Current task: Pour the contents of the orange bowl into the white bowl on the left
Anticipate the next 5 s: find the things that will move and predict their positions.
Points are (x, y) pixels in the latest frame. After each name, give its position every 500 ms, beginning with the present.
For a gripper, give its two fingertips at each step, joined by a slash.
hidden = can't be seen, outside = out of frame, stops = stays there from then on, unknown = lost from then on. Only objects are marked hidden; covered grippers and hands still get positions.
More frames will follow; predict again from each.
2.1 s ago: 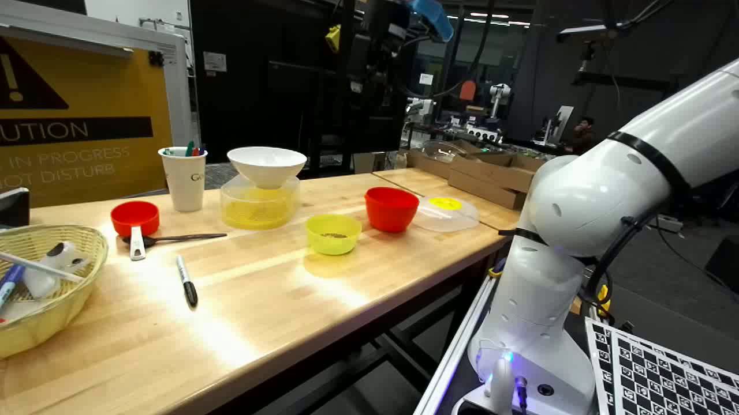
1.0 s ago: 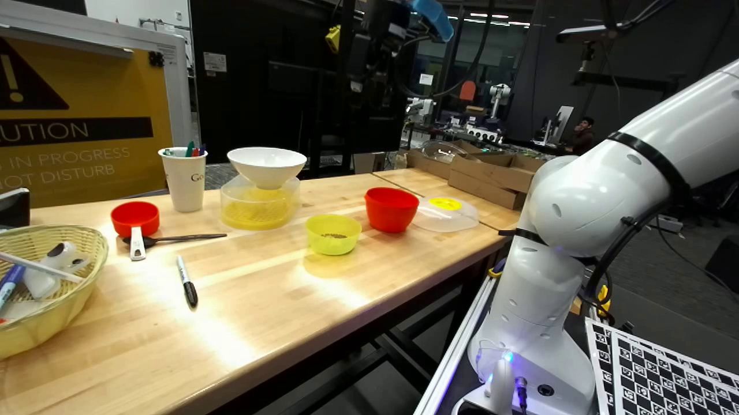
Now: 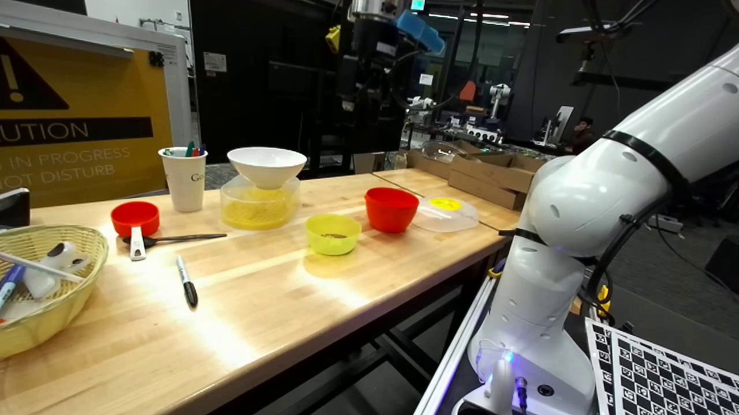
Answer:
gripper: (370, 124)/(349, 125) (375, 142)/(348, 144) (380, 150)/(350, 150) (387, 164)/(354, 165) (399, 166)/(364, 166) (409, 170)/(373, 171) (408, 176)/(373, 178) (400, 174)/(369, 175) (381, 176)/(350, 179) (384, 179)/(353, 182) (389, 186)/(358, 188)

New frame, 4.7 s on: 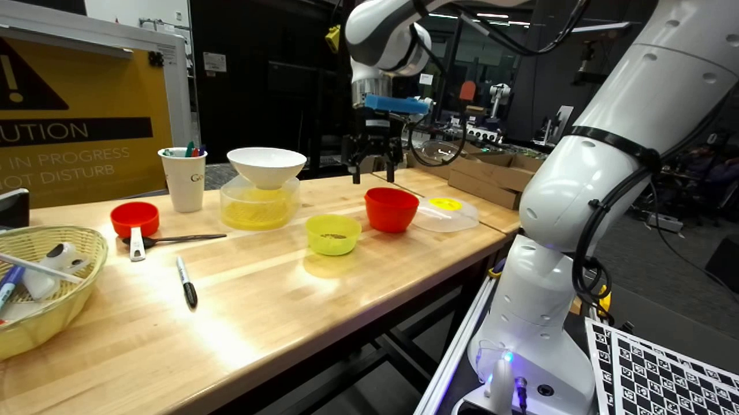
orange bowl: (391, 210) (391, 210) (391, 210) (391, 210) (391, 210) (391, 210) (390, 211) (397, 214) (398, 212) (392, 202) (380, 173)
gripper: (389, 182)/(358, 184) (383, 192)/(351, 193) (380, 192)/(348, 193) (389, 194)/(357, 193) (390, 201)/(358, 201) (389, 206)/(360, 207) (379, 210)/(369, 210) (374, 210)/(372, 210) (373, 208)/(371, 208) (367, 198)/(365, 198) (355, 171)/(353, 171)

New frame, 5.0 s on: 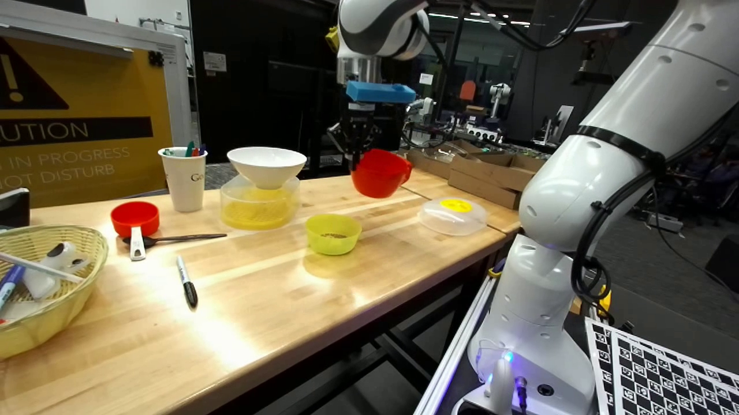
orange bowl: (380, 173) (365, 160) (357, 157) (349, 149) (339, 140) (328, 132) (316, 124) (304, 119) (292, 117) (279, 116) (269, 114)
gripper: (355, 171)/(353, 171) (338, 157)/(337, 157) (331, 157)/(329, 158) (326, 148)/(324, 148) (314, 138)/(313, 138) (303, 129)/(301, 129) (292, 120)/(290, 120) (279, 114)/(277, 115) (265, 109)/(263, 110) (250, 112)/(248, 112) (239, 110)/(237, 110)

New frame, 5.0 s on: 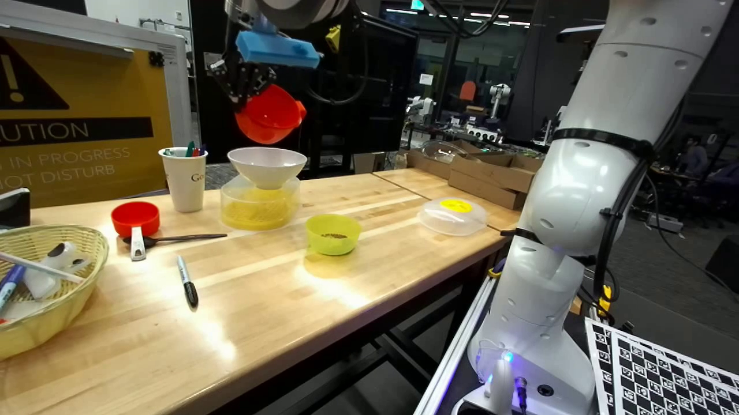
orange bowl: (269, 114) (261, 109) (264, 95) (267, 93) (273, 103) (280, 113) (281, 116) (280, 111) (276, 107) (273, 103) (271, 102)
gripper: (239, 110)/(237, 110) (230, 106)/(228, 106) (230, 88)/(228, 88) (233, 86)/(231, 86) (237, 101)/(235, 101) (249, 112)/(247, 111) (256, 106)/(254, 106) (258, 99)/(255, 98) (254, 93)/(251, 93) (252, 89)/(250, 88) (257, 93)/(254, 93)

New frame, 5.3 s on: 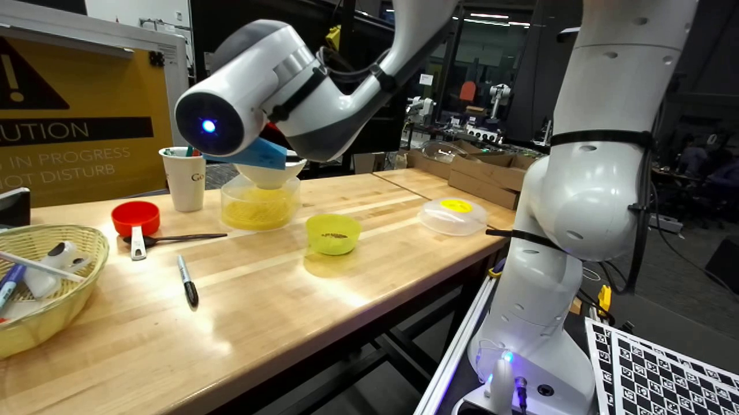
orange bowl: (270, 101) (271, 96) (273, 91) (277, 86) (276, 77) (274, 68) (275, 73) (274, 85) (276, 100) (293, 114) (307, 115)
gripper: (259, 94)/(256, 93) (250, 88)/(247, 88) (240, 84)/(238, 84) (239, 80)/(237, 80) (239, 70)/(237, 69) (237, 60)/(234, 60) (237, 69)/(235, 68) (236, 79)/(234, 79) (243, 93)/(241, 92) (266, 116)/(264, 116) (286, 109)/(283, 109)

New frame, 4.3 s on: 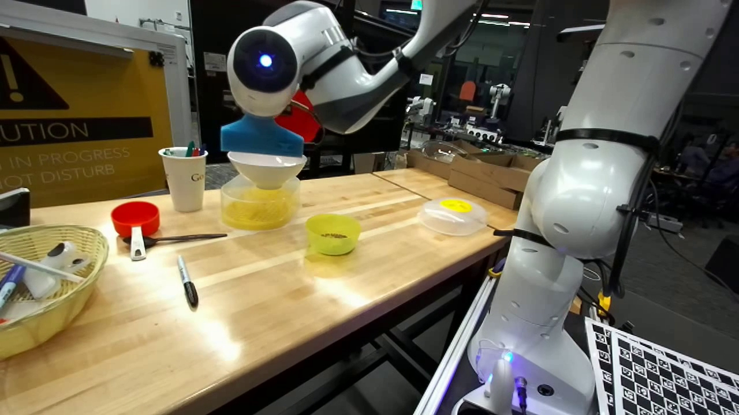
orange bowl: (289, 114) (302, 115) (316, 116) (330, 123) (346, 134) (360, 139) (360, 155) (359, 170) (352, 189) (336, 199) (327, 199)
gripper: (257, 110)/(254, 109) (280, 118)/(278, 117) (295, 92)/(293, 91) (297, 113)/(295, 112) (318, 122)/(316, 122) (330, 131)/(328, 131) (336, 149)/(334, 149) (331, 168)/(329, 168) (328, 179)/(326, 179) (332, 177)/(315, 178) (337, 163)/(302, 165)

